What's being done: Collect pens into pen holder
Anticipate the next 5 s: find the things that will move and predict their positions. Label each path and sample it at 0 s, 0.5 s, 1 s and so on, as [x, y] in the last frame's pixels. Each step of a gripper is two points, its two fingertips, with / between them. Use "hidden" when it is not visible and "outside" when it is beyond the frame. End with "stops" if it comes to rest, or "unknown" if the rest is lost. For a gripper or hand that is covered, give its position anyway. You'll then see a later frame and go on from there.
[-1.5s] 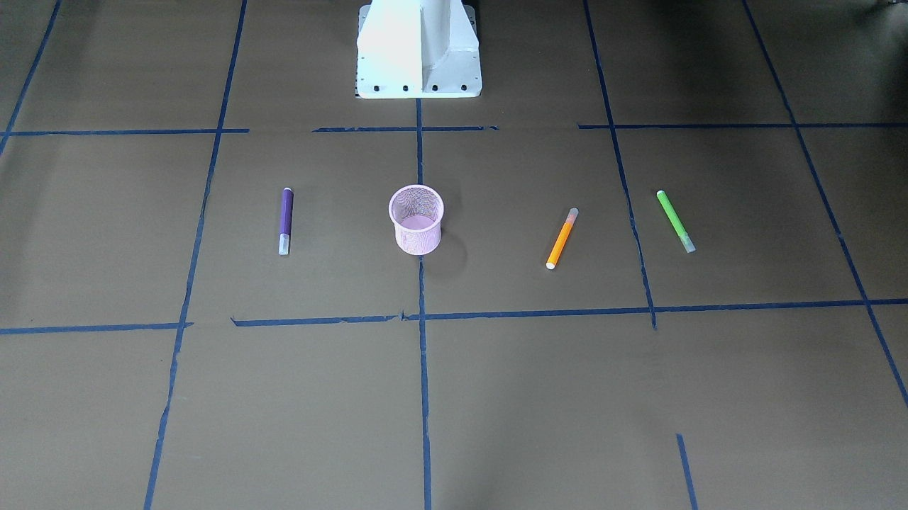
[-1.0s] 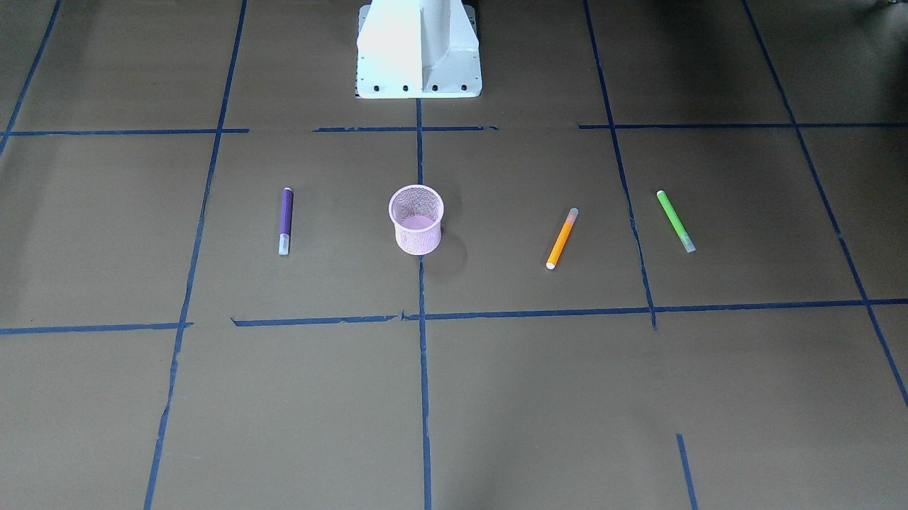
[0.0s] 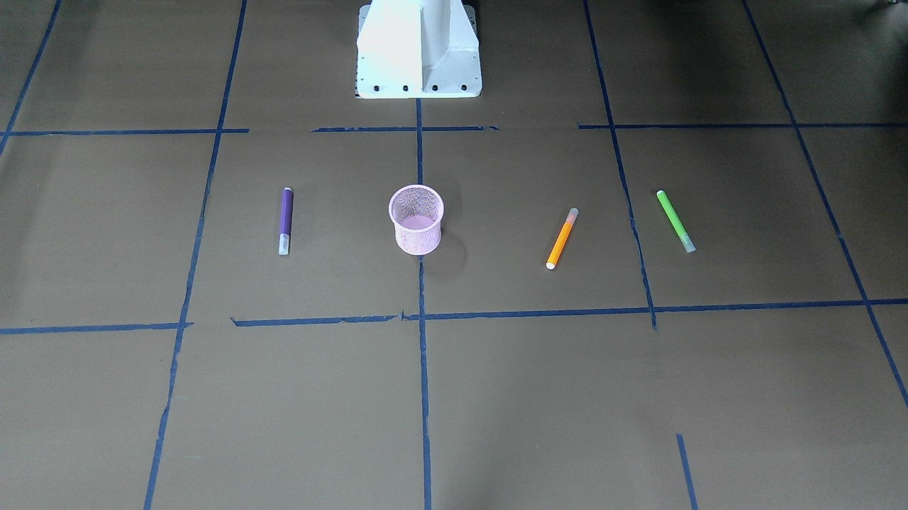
robot's left gripper: outside outside outside/[885, 192] [860, 221]/[807, 211] [799, 228]/[748, 224] [733, 222]/[687, 227] [707, 220]/[663, 226] [707, 224]/[664, 232] [708, 226]/[665, 234] [704, 229]/[661, 236] [702, 231]/[659, 237]

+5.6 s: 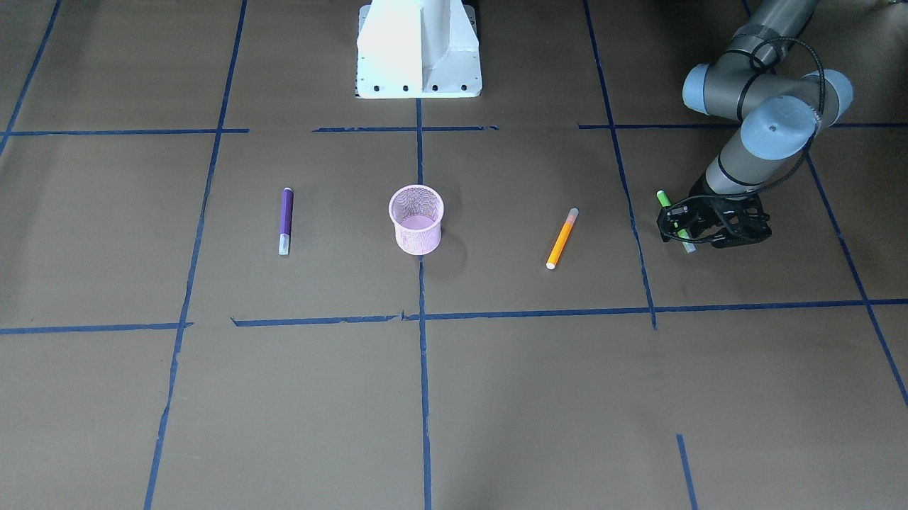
green pen: [675, 221] [673, 221] [663, 219] [635, 214] [589, 207] [530, 197] [472, 188] [447, 194] [424, 202] [420, 209] [418, 215]
robot's left gripper: [690, 234]/[664, 238] [680, 235]/[672, 236] [677, 233]/[669, 234] [661, 226]/[652, 225] [583, 228]/[572, 224] [515, 220]/[505, 214] [464, 208]/[455, 201] [421, 216]/[412, 208] [413, 217]/[405, 210] [422, 226]/[405, 213] [436, 225]/[391, 188]

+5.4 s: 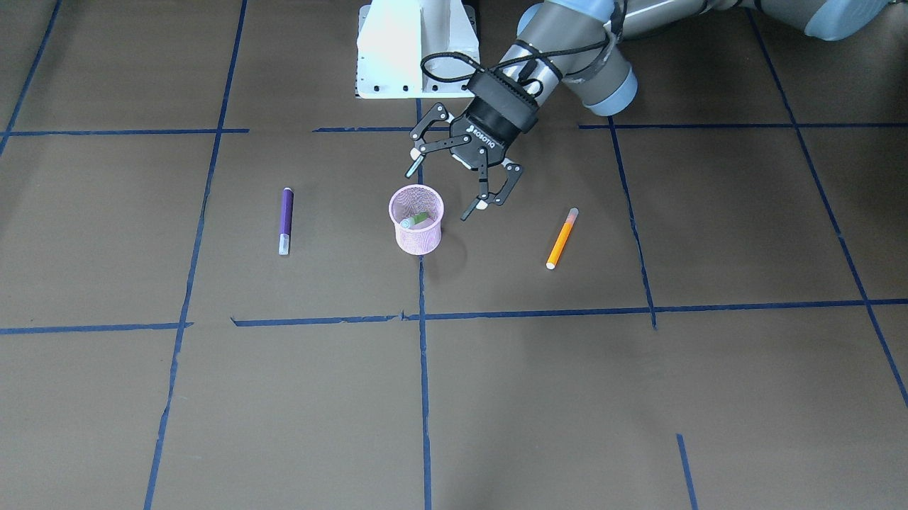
yellow pen: hidden hidden hidden hidden hidden hidden hidden hidden [0, 234] [115, 237] [251, 234]
robot's left gripper: [457, 219]/[407, 181] [500, 209]/[448, 173] [505, 210]/[453, 174] [506, 210]/[454, 175] [511, 212]/[459, 178] [513, 213]/[461, 178] [514, 213]/[462, 178] [537, 226]/[486, 196] [574, 235]/[523, 212] [582, 239]/[531, 218] [583, 242]/[533, 222]
robot's right gripper: outside outside outside outside outside outside outside outside outside [73, 265]/[63, 271] [297, 221]/[287, 228]

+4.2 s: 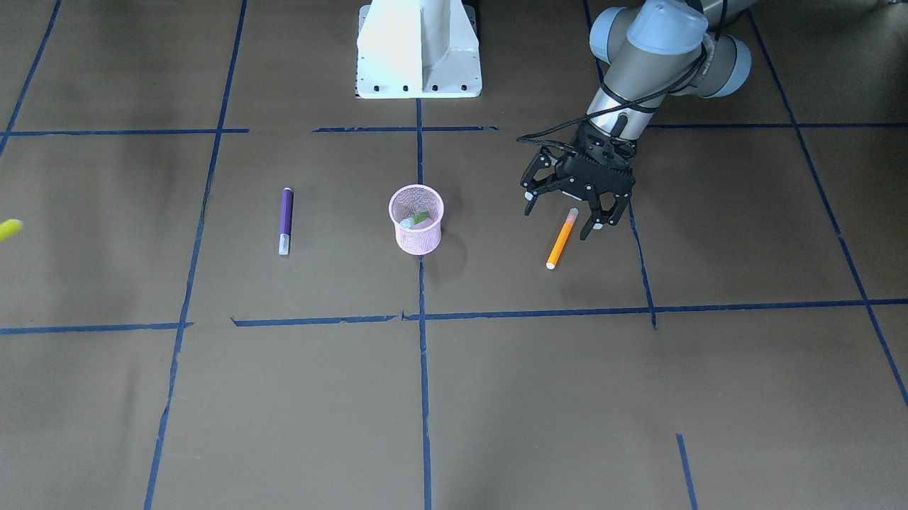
yellow pen: [0, 234] [214, 239] [281, 229] [346, 218] [412, 208] [419, 209] [423, 211] stops
robot's left gripper: [579, 237]/[528, 214] [583, 241]/[532, 220] [583, 244]/[533, 224] [587, 245]/[538, 225] [589, 245]/[540, 226] [590, 247]/[542, 229] [590, 249]/[542, 230] [588, 249]/[540, 229] [578, 243]/[531, 225] [578, 249]/[531, 234] [575, 261]/[528, 249]
robot's right gripper: outside [195, 249]/[184, 255] [362, 195]/[353, 202] [420, 189]/[411, 195] [424, 200]/[415, 206] [424, 207]/[415, 212] [434, 196]/[406, 211] [430, 182]/[378, 209] [349, 197]/[289, 214] [273, 202]/[210, 212] [256, 207]/[192, 214]

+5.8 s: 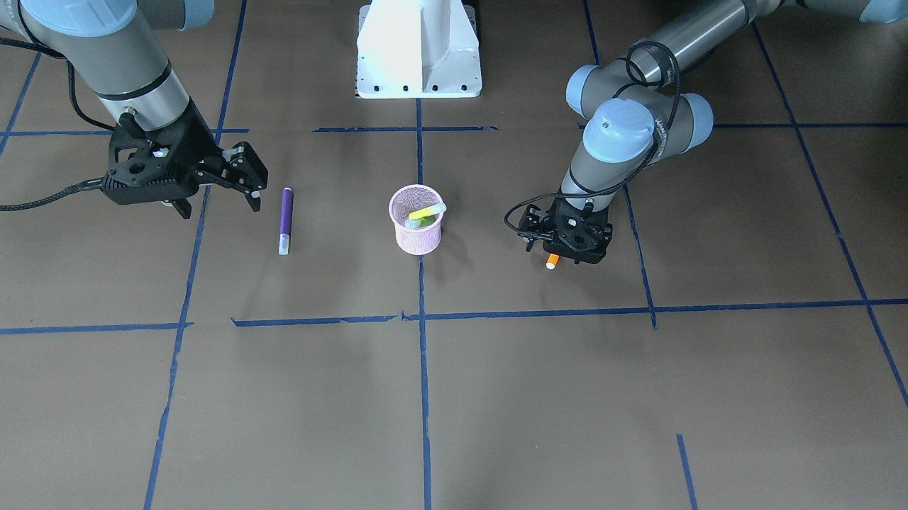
orange pen: [562, 238] [562, 238] [562, 238] [562, 238] [559, 238] [548, 229] [517, 209] [483, 189] [459, 185] [443, 195] [427, 205]
robot's left gripper: [574, 260]/[530, 249] [573, 259]/[531, 248] [573, 259]/[534, 249] [568, 259]/[541, 252] [556, 254]/[548, 252] [545, 245]/[537, 242] [513, 214]/[503, 209] [475, 187]/[464, 181] [447, 193]/[438, 185] [426, 205]/[417, 198] [420, 223]/[411, 217]
robot's right gripper: [256, 208]/[192, 214] [256, 208]/[192, 214] [256, 208]/[192, 215] [255, 207]/[191, 214] [254, 207]/[190, 214] [249, 206]/[186, 213] [220, 207]/[158, 211] [210, 213]/[150, 214] [211, 214]/[151, 215] [216, 214]/[156, 215] [219, 215]/[159, 216]

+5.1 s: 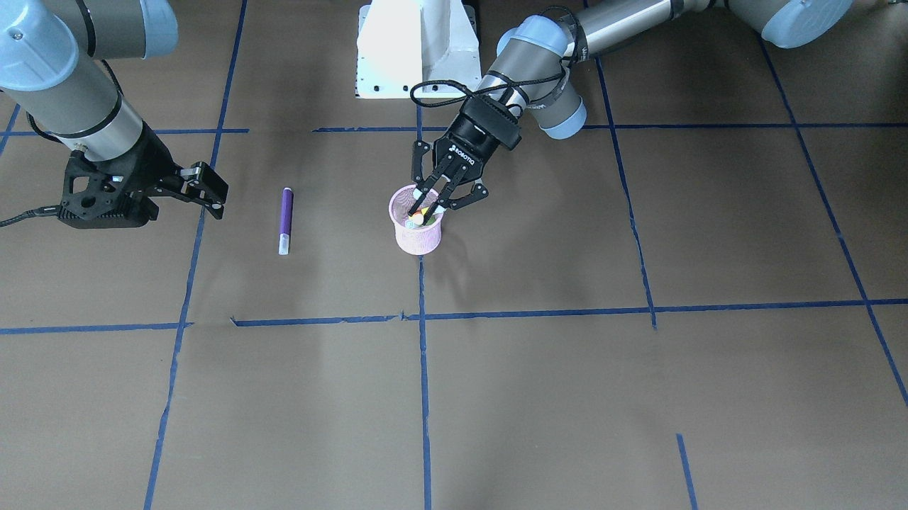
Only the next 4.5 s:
robot's left gripper: [419, 223]/[410, 217] [415, 219]/[404, 211] [427, 210]/[386, 177] [433, 197]/[385, 157] [479, 194]/[424, 158] [550, 203]/[493, 172] [564, 206]/[508, 176] [566, 208]/[509, 179] stops
robot's right gripper: [219, 214]/[159, 216] [220, 214]/[160, 216] [229, 212]/[169, 214] [256, 210]/[197, 214] [287, 218]/[233, 222] [296, 232]/[245, 235] [298, 237]/[249, 239] [303, 238]/[254, 241] [305, 236]/[258, 238] [296, 237]/[272, 239]

